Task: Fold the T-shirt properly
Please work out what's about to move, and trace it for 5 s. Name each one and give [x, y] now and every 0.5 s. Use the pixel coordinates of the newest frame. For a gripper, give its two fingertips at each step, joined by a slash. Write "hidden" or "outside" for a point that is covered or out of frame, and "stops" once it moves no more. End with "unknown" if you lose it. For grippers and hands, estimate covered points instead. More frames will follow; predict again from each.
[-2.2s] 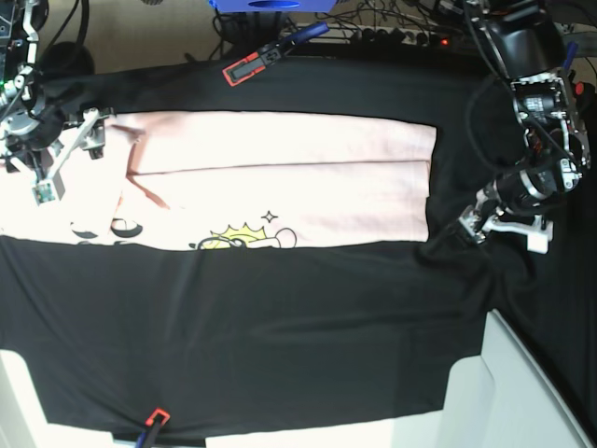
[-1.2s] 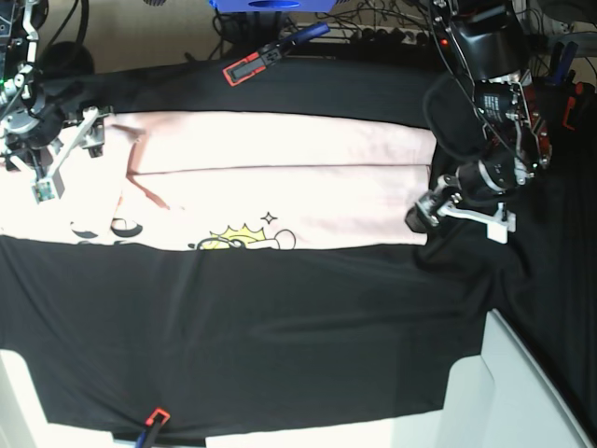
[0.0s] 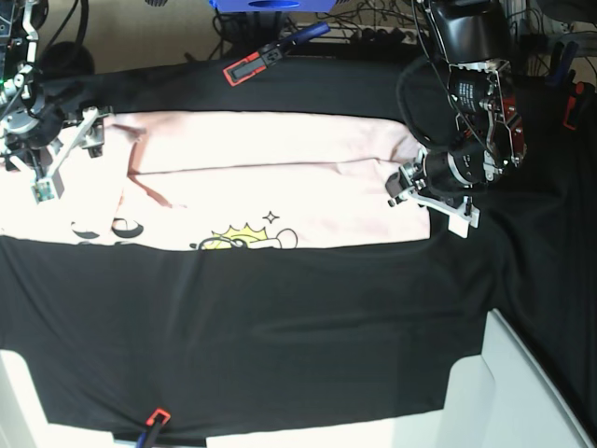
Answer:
pink printed T-shirt: [213, 179] [213, 181] [204, 181] [164, 180] [156, 180] [153, 181] stops
robot's left gripper: [391, 187]/[388, 188] [400, 205]/[397, 207] [371, 206]/[368, 208] [265, 204]/[261, 206] [218, 194]/[214, 194] [207, 196]/[203, 196] [189, 196]/[175, 194] [138, 207]/[102, 196] [270, 234]/[270, 234] [426, 195]/[426, 195] [452, 172]/[452, 172]
robot's right gripper: [97, 150]/[55, 159] [97, 150]/[55, 159] [97, 150]/[55, 159] [97, 150]/[55, 159] [97, 150]/[55, 159] [97, 151]/[55, 160] [97, 150]/[56, 159] [98, 145]/[56, 154] [100, 149]/[59, 160] [180, 140]/[154, 162] [222, 152]/[201, 183]

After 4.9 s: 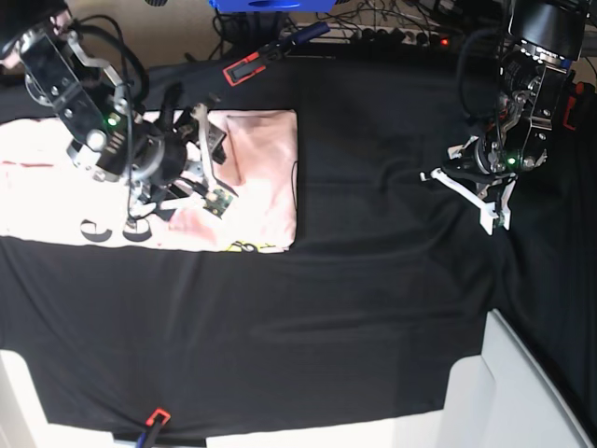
robot's left gripper: [452, 174]/[452, 174] [450, 172]/[450, 172] [440, 170]/[440, 170] stops
robot's right gripper: [216, 156]/[193, 187] [239, 149]/[222, 180] [221, 165]/[204, 194] [212, 173]/[211, 175] [184, 158]/[183, 159] [159, 147]/[157, 149] [153, 121]/[146, 125] [148, 162]/[129, 172] [172, 149]/[144, 162] [175, 139]/[148, 151] [162, 125]/[161, 126]

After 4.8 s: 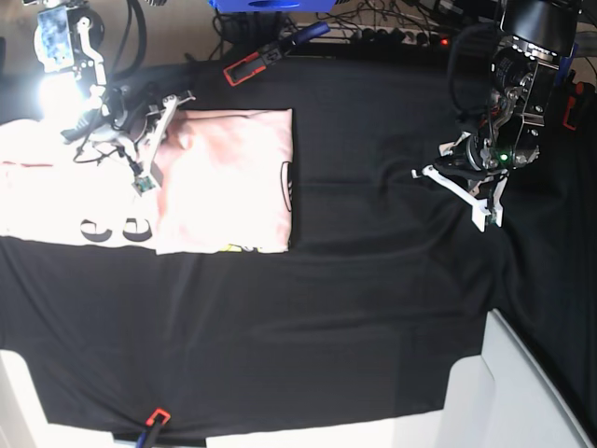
pink printed T-shirt: [147, 181] [147, 181] [147, 181] [147, 181] [147, 181] [147, 181] [147, 181] [147, 181] [147, 181] [169, 180] [234, 180]
robot's left gripper: [443, 170]/[443, 171] [447, 161]/[447, 161] [445, 162]/[445, 162] [389, 189]/[361, 210] [342, 182]/[319, 207] [304, 184]/[276, 207] [300, 188]/[271, 210] [282, 183]/[250, 203] [258, 182]/[242, 192] [289, 183]/[285, 185] [370, 183]/[367, 186]
robot's right gripper: [162, 133]/[161, 134] [161, 123]/[160, 124] [137, 132]/[102, 141] [117, 141]/[82, 148] [118, 141]/[83, 147] [118, 139]/[84, 145] [118, 139]/[84, 145] [118, 140]/[84, 146] [118, 140]/[83, 147] [118, 141]/[83, 147] [91, 163]/[56, 172]

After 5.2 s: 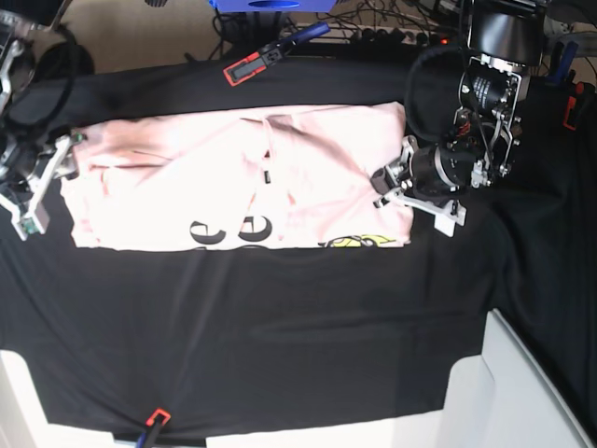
pink printed T-shirt: [242, 179] [249, 178] [250, 178] [250, 178] [250, 178] [251, 178] [251, 178] [236, 180] [198, 183] [216, 181] [245, 176]
robot's left gripper: [377, 180]/[374, 183] [392, 181]/[379, 190] [417, 190]/[399, 200] [457, 198]/[439, 208] [482, 198]/[466, 209] [478, 197]/[462, 208] [478, 196]/[462, 207] [478, 189]/[462, 201] [478, 189]/[462, 201] [500, 191]/[485, 204] [544, 162]/[529, 174]
robot's right gripper: [76, 168]/[44, 179] [90, 171]/[58, 176] [97, 198]/[68, 199] [75, 187]/[51, 181] [95, 178]/[71, 174] [118, 170]/[92, 168] [122, 166]/[114, 166] [82, 190]/[80, 190] [46, 212]/[43, 213] [120, 201]/[116, 203] [220, 176]/[217, 176]

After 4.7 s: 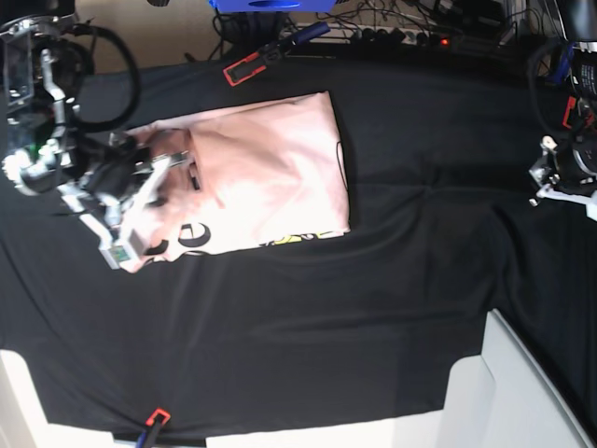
pink printed T-shirt: [229, 179] [256, 175] [251, 175] [245, 176] [245, 176] [251, 176] stops
robot's left gripper: [534, 173]/[520, 187] [544, 159]/[529, 171] [544, 158]/[528, 170] [543, 151]/[528, 163] [544, 155]/[529, 167] [544, 157]/[529, 169] [544, 154]/[529, 166] [542, 146]/[528, 159] [546, 141]/[532, 154] [545, 140]/[531, 153] [546, 146]/[533, 160]
robot's right gripper: [160, 193]/[156, 194] [235, 167]/[231, 166] [267, 125]/[263, 126] [234, 166]/[230, 167] [243, 158]/[239, 159] [270, 150]/[266, 151] [279, 147]/[262, 156] [325, 129]/[296, 147] [338, 156]/[307, 175] [238, 254]/[200, 256] [271, 218]/[225, 216]

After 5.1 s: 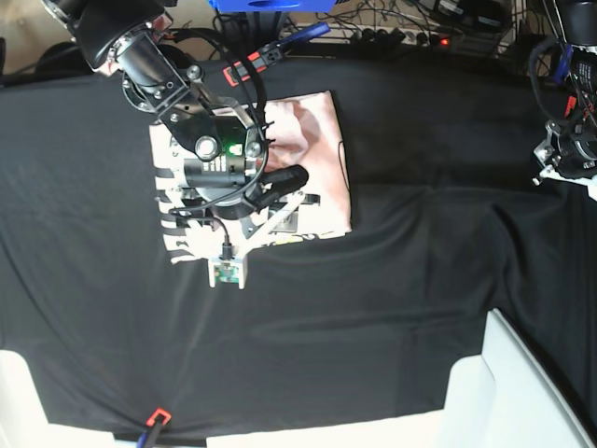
robot's right gripper: [271, 221]/[224, 219] [260, 208]/[216, 202] [249, 189]/[207, 184] [261, 186]/[226, 180] [245, 187]/[241, 186] [288, 170]/[284, 170] [321, 188]/[317, 188] [321, 203]/[317, 204] [338, 208]/[334, 209] [341, 221]/[337, 221] [343, 222]/[339, 223]

